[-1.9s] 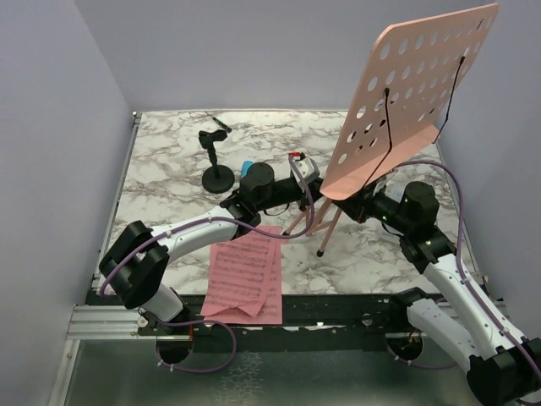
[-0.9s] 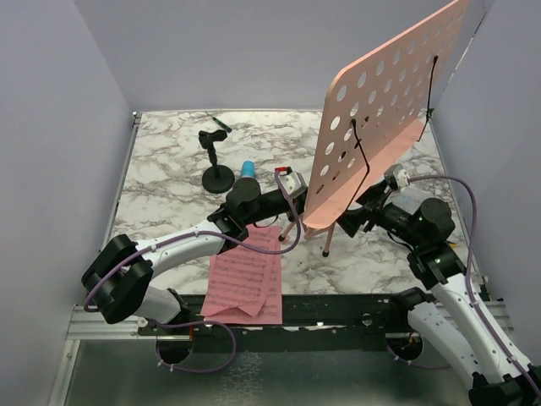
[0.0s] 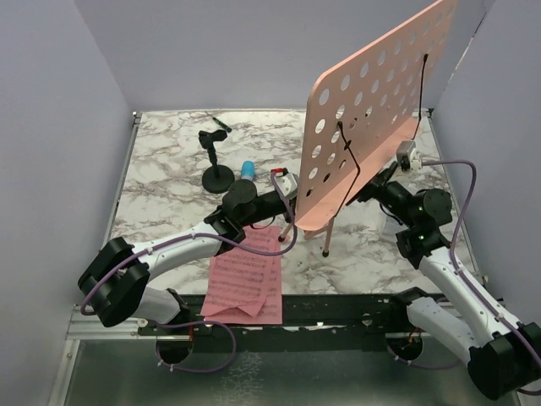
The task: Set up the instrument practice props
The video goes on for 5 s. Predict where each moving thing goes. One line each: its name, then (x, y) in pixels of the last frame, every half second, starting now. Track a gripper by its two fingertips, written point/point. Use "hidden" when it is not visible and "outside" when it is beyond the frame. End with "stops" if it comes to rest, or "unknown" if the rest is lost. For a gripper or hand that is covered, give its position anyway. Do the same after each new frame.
pink perforated music stand: (369, 120) (357, 114) (356, 110) (345, 95) (339, 87) (333, 80) (331, 72) (351, 78) (370, 91) (358, 84) (354, 84)
robot's left gripper: (319, 195)/(319, 196) (317, 193)/(318, 195) (316, 191)/(317, 192) (319, 168)/(319, 169) (315, 162)/(316, 163) (310, 157)/(311, 158) (310, 162)/(311, 163) (314, 167)/(315, 168) (319, 171)/(320, 172) (312, 162)/(312, 163) (309, 159)/(310, 160)
robot's right gripper: (328, 173)/(342, 154) (329, 160)/(330, 158) (330, 157)/(331, 155) (330, 131)/(332, 129) (329, 122)/(332, 120) (328, 108)/(331, 106) (333, 95)/(336, 93) (341, 107)/(345, 106) (353, 121)/(356, 120) (359, 125)/(379, 114) (354, 141)/(377, 132)

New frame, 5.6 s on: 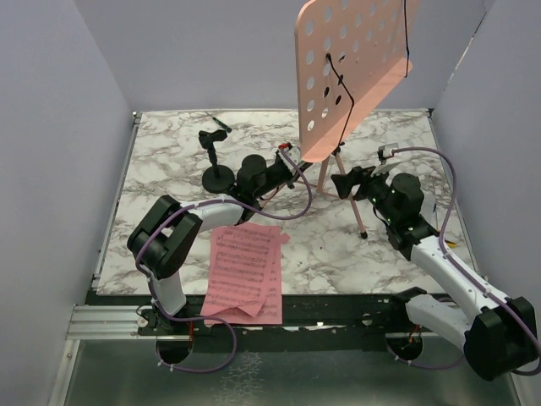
pink perforated music stand: (349, 83) (349, 83) (352, 82) (356, 79) (358, 78) (360, 78) (362, 80) stops
robot's left gripper: (310, 160)/(311, 161) (310, 160)/(311, 161) (313, 160)/(314, 161) (317, 157)/(318, 158) (318, 153)/(319, 154) (319, 149)/(319, 150) (318, 148)/(319, 149) (318, 152)/(318, 153) (317, 151)/(319, 155) (304, 153)/(318, 176) (286, 161)/(303, 184)
robot's right gripper: (333, 175)/(354, 170) (331, 185)/(344, 183) (331, 192)/(341, 189) (329, 196)/(338, 193) (323, 197)/(331, 193) (304, 203)/(312, 199) (294, 204)/(303, 199) (296, 209)/(307, 204) (295, 212)/(310, 205) (297, 221)/(315, 213) (300, 222)/(320, 212)

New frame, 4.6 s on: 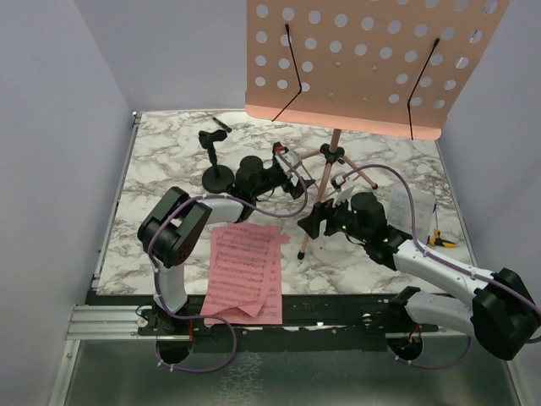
crumpled pink music sheet: (243, 269) (243, 269) (243, 269) (243, 269) (243, 269) (245, 271) (247, 273) (249, 267) (247, 233) (255, 215) (264, 215)
robot's left gripper: (300, 156)/(315, 179) (278, 162)/(297, 185) (241, 186)/(266, 200) (225, 207)/(253, 208) (222, 221)/(249, 221) (233, 225)/(254, 224) (251, 227)/(255, 227) (256, 218)/(256, 218) (246, 186)/(246, 186) (252, 179)/(252, 179) (253, 173)/(253, 173)
robot's right gripper: (298, 222)/(317, 213) (300, 222)/(320, 212) (302, 224)/(322, 216) (302, 225)/(322, 217) (302, 227)/(322, 219) (301, 227)/(321, 219) (301, 227)/(320, 219) (301, 226)/(320, 217) (295, 226)/(308, 214) (285, 224)/(294, 212) (281, 209)/(284, 199)

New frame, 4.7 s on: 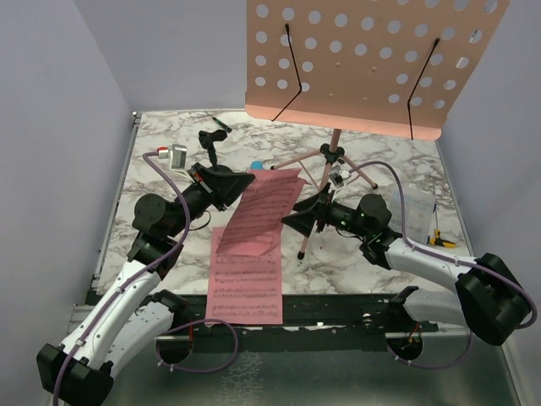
crumpled pink music sheet: (260, 211) (267, 218) (294, 232) (312, 247) (315, 249) (316, 237) (313, 229) (310, 224) (312, 223) (309, 218) (311, 222)
robot's left gripper: (253, 174)/(253, 174) (253, 174)/(253, 174) (242, 174)/(258, 184) (235, 183)/(252, 215) (265, 206)/(271, 241) (290, 233)/(289, 264) (298, 246)/(298, 256) (295, 249)/(295, 262) (284, 245)/(284, 258) (281, 224)/(284, 235) (267, 205)/(286, 233)
robot's right gripper: (282, 219)/(290, 207) (283, 204)/(283, 204) (297, 217)/(297, 216) (307, 238)/(307, 237) (306, 235)/(306, 235) (307, 221)/(307, 220) (308, 207)/(308, 206) (313, 197)/(313, 197) (317, 195)/(317, 194) (317, 196)/(317, 196) (316, 210)/(316, 210)

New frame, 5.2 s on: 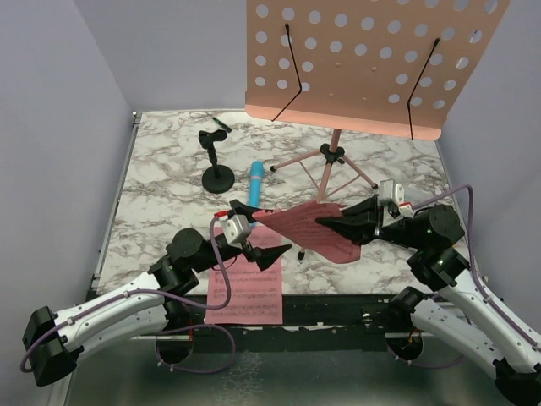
crumpled pink music sheet: (313, 229) (318, 244) (323, 225) (316, 219) (314, 205) (315, 211) (317, 217) (322, 234) (317, 231) (311, 227) (305, 225)
robot's left gripper: (276, 213)/(291, 245) (296, 235)/(295, 273) (286, 250)/(285, 271) (293, 240)/(293, 242) (272, 203)/(272, 203) (265, 190)/(265, 190) (251, 187)/(277, 210) (278, 211)/(293, 246) (295, 232)/(298, 252) (290, 230)/(290, 230) (283, 212)/(283, 212)
robot's right gripper: (317, 217)/(317, 217) (316, 232)/(316, 231) (323, 209)/(323, 208) (320, 205)/(320, 204) (322, 204)/(323, 203) (326, 208)/(326, 208) (329, 207)/(329, 206) (330, 220)/(330, 219) (331, 218)/(331, 217) (330, 210)/(330, 209) (327, 210)/(328, 209)

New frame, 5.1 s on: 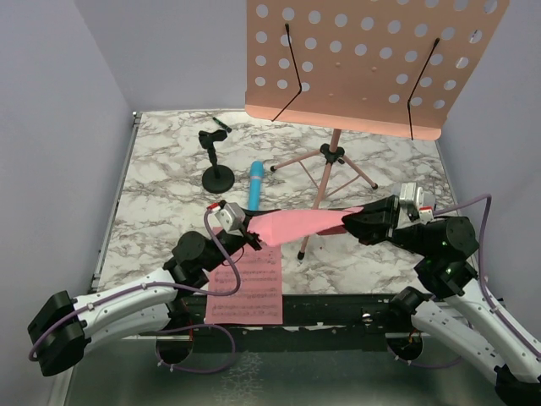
crumpled pink music sheet: (304, 225) (305, 225) (305, 222) (303, 228) (300, 229) (300, 231) (305, 227) (307, 200) (318, 159) (331, 121) (346, 90)
robot's left gripper: (282, 210)/(282, 210) (268, 201)/(285, 226) (278, 212)/(283, 224) (277, 217)/(277, 217) (277, 214)/(277, 214) (276, 207)/(282, 221) (281, 215)/(283, 220) (288, 202)/(288, 202) (296, 165)/(296, 165) (309, 131)/(309, 131) (323, 90)/(323, 90)
robot's right gripper: (327, 210)/(327, 209) (326, 205)/(326, 205) (321, 205)/(321, 204) (320, 207)/(320, 205) (310, 222)/(316, 194) (308, 219)/(308, 218) (308, 213)/(308, 213) (316, 198)/(323, 177) (344, 173)/(363, 149) (393, 132)/(421, 122) (402, 104)/(428, 102)

